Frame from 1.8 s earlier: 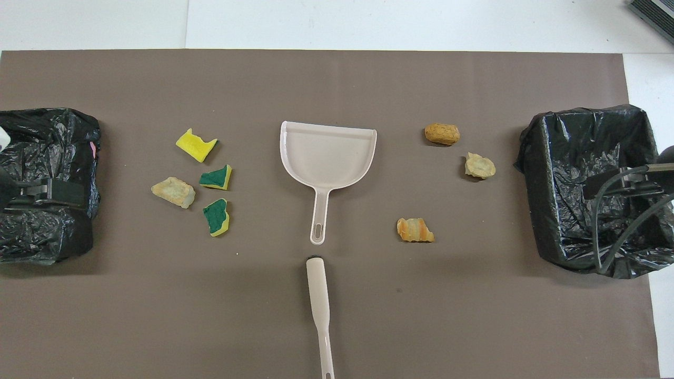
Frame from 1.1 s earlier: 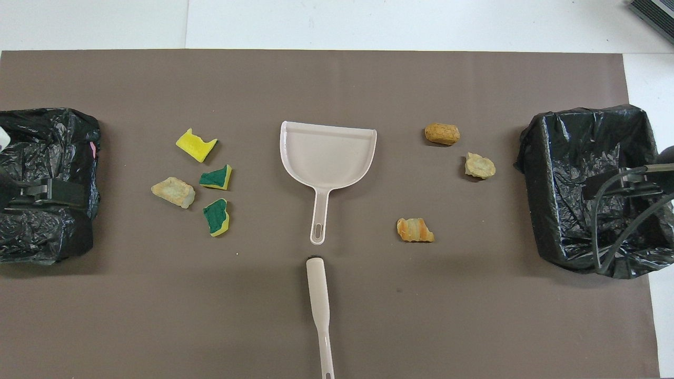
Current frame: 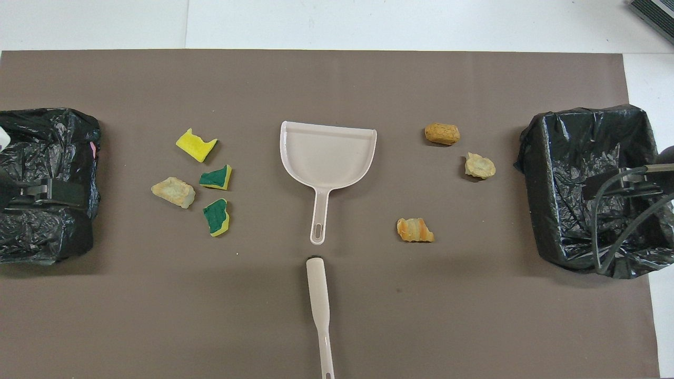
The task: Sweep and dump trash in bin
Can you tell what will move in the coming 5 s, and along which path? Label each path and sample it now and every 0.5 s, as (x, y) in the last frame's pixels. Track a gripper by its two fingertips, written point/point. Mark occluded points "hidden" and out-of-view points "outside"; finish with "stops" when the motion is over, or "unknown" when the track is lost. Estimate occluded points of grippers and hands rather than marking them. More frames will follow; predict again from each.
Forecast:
robot's right gripper: (638, 193)/(584, 194) (638, 193)/(584, 194) (638, 193)/(584, 195) (638, 193)/(584, 195) (628, 193)/(574, 195) (588, 194)/(534, 196) (504, 181)/(455, 181) (472, 181)/(426, 183) (490, 187)/(441, 190) (479, 192)/(432, 192) (416, 199)/(371, 194)

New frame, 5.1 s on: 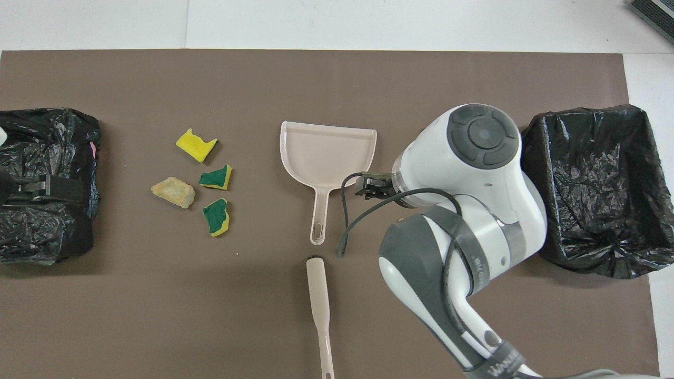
beige dustpan: (326, 163) (326, 163) (326, 163) (326, 163) (326, 163) (381, 123) (397, 124) (410, 159) (401, 171) (393, 177) (382, 186)
beige hand brush: (320, 315) (320, 315) (320, 315) (320, 315) (320, 315) (320, 315) (320, 315) (320, 315) (320, 315) (320, 315) (269, 288)
robot's left gripper: (79, 194)/(18, 200) (83, 201)/(23, 207) (112, 213)/(57, 216) (135, 220)/(81, 219) (163, 255)/(111, 253) (220, 291)/(169, 294) (330, 324)/(283, 332) (349, 333)/(309, 340) (349, 351)/(309, 356) (332, 349)/(319, 350) (293, 329)/(281, 332)
robot's right gripper: (395, 203)/(352, 196) (348, 209)/(308, 205) (336, 203)/(304, 200) (333, 208)/(309, 207) (340, 199)/(327, 199) (414, 168)/(401, 171) (451, 167)/(441, 175) (467, 172)/(462, 184) (450, 169)/(449, 183) stops

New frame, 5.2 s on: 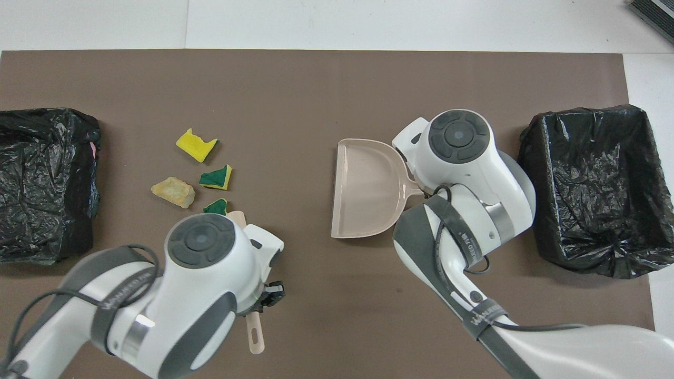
beige dustpan: (377, 189) (359, 200) stops
beige hand brush: (245, 276) (192, 247) (125, 197) (142, 201) (213, 225) (269, 246) (221, 215) (164, 182) (138, 143) (167, 151) (238, 184)
yellow sponge piece: (196, 145) (196, 145) (196, 145) (196, 145) (196, 145) (196, 145) (196, 145) (196, 145) (171, 122) (191, 138) (261, 165)
green and yellow sponge piece: (217, 178) (217, 178) (217, 178) (217, 178) (257, 168) (265, 165) (265, 164) (265, 164) (265, 164) (265, 164) (282, 171)
green and yellow sponge piece: (217, 217) (217, 217) (217, 217) (217, 217) (247, 228) (292, 239) stops
bread piece: (173, 192) (173, 192) (173, 192) (175, 194) (239, 193) (284, 193) (291, 194) stops
robot's left gripper: (260, 307)/(248, 310) (126, 259)/(113, 259) (120, 232)/(108, 231) (138, 232)/(127, 231) (210, 254)/(199, 254) (277, 279)/(265, 279) (225, 250)/(213, 251) (163, 211)/(152, 210) (136, 177)/(126, 175) (161, 185)/(151, 182) (233, 214)/(224, 211)
robot's right gripper: (428, 182)/(428, 195) (409, 193)/(409, 206) (406, 189)/(406, 202) stops

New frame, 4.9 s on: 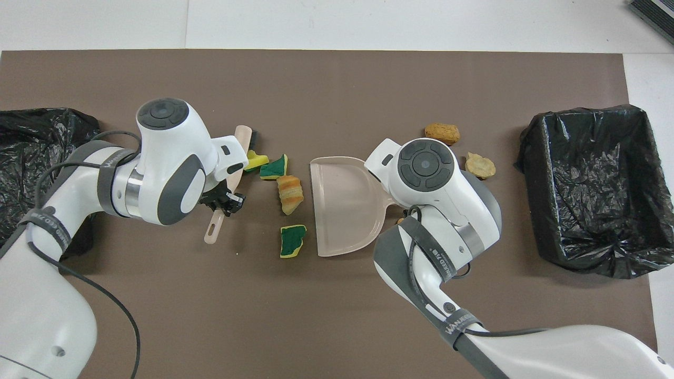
beige hand brush: (232, 179) (278, 215) (288, 228) (250, 253) (268, 294) (281, 267) (291, 223) (285, 215) (287, 263) (276, 275) (282, 271)
yellow sponge piece: (255, 161) (305, 194) (322, 208) (279, 232) (280, 259) (295, 239) (304, 195) (300, 186) (305, 233) (291, 240) (293, 242)
green and yellow sponge piece: (275, 167) (327, 194) (346, 202) (331, 198) (331, 198) (337, 202) (341, 206) stops
green and yellow sponge piece: (293, 240) (293, 243) (304, 256) (302, 255) (304, 254) (310, 251) (314, 241) (314, 243) (314, 245) (306, 244) (308, 235)
bread piece: (291, 194) (310, 217) (332, 228) (332, 227) (333, 228) (339, 229) (347, 233) stops
robot's left gripper: (225, 209)/(215, 207) (271, 246)/(261, 243) (290, 257)/(280, 255) (251, 285)/(240, 286) (280, 322)/(268, 326) (304, 291)/(294, 297) (317, 244)/(307, 250) (310, 240)/(300, 246) (304, 293)/(293, 298) (291, 309)/(280, 313) (306, 304)/(295, 308)
robot's right gripper: (404, 189)/(406, 202) (404, 189)/(406, 202) (404, 189)/(406, 202) (404, 189)/(406, 202) (405, 190)/(406, 203) (411, 185)/(414, 197) stops

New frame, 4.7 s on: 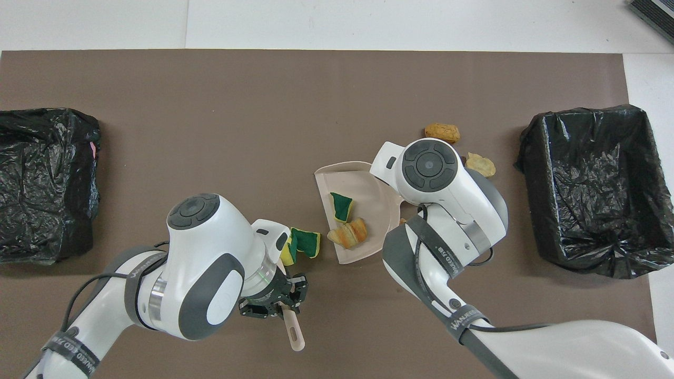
beige dustpan: (366, 208) (365, 209) (361, 210) (354, 210) (354, 209) (359, 202) (364, 194) (469, 156) (557, 163) (608, 175) (649, 188)
beige hand brush: (276, 281) (287, 263) (299, 246) (309, 253) (297, 252) (265, 234) (234, 215) (182, 216) (271, 274) (296, 290) (313, 301)
yellow sponge piece: (288, 249) (297, 236) (306, 216) (320, 210) (323, 213) (327, 205) (333, 195) (435, 156) (523, 162) (573, 173) (612, 184)
green and yellow sponge piece: (341, 206) (340, 207) (336, 208) (337, 214) (338, 214) (342, 207) (348, 198) (451, 162) (539, 168) (591, 180) (633, 192)
green and yellow sponge piece: (305, 243) (310, 228) (316, 211) (334, 197) (339, 194) (344, 187) (351, 178) (454, 139) (544, 144) (598, 156) (640, 168)
bread piece: (347, 233) (345, 233) (343, 235) (339, 241) (339, 241) (343, 233) (349, 225) (449, 192) (535, 199) (586, 209) (625, 219)
robot's left gripper: (296, 308)/(285, 312) (308, 296)/(297, 301) (318, 273)/(308, 277) (330, 284)/(319, 286) (295, 286)/(283, 287) (265, 271)/(253, 271) (188, 236)/(174, 236) (183, 259)/(169, 258) (276, 309)/(263, 310) (331, 327)/(320, 328) (323, 333)/(312, 334)
robot's right gripper: (414, 183)/(418, 195) (414, 183)/(418, 195) (409, 184)/(413, 196) (403, 189)/(405, 201) (403, 189)/(406, 201) (411, 185)/(413, 197) (443, 163)/(445, 176) (527, 148)/(527, 162) (616, 148)/(618, 162) outside outside

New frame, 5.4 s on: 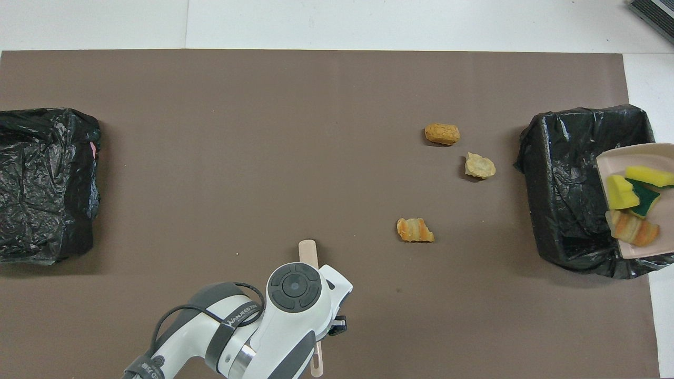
beige dustpan: (661, 198) (668, 192) (673, 186) (666, 186) (619, 174) (565, 146) (498, 130) (415, 140) (337, 149) (310, 148) (309, 146)
yellow sponge piece: (621, 193) (625, 191) (624, 177) (592, 198) (592, 198) (592, 198) hidden hidden (592, 198) stops
green and yellow sponge piece: (643, 200) (647, 197) (629, 198) (614, 198) hidden (614, 198) hidden hidden (614, 198) stops
green and yellow sponge piece: (651, 177) (650, 172) (605, 193) (588, 175) (588, 175) (588, 175) hidden hidden (588, 175) stops
bread piece: (633, 228) (571, 213) (571, 213) (571, 213) (571, 213) (571, 213) hidden hidden (571, 213) stops
robot's left gripper: (321, 333)/(310, 334) (327, 317)/(297, 321) (298, 264)/(255, 275) (229, 237)/(185, 240) (161, 216)/(117, 211) (106, 206)/(55, 199) (67, 202)/(7, 193) (61, 195)/outside (61, 194)/outside (59, 194)/outside (56, 197)/outside
robot's right gripper: outside outside outside outside outside (635, 165)/(627, 179) (548, 180)/(535, 189) (429, 205)/(415, 209) (338, 198)/(324, 197) (315, 188)/(296, 187) (339, 192)/(299, 188)

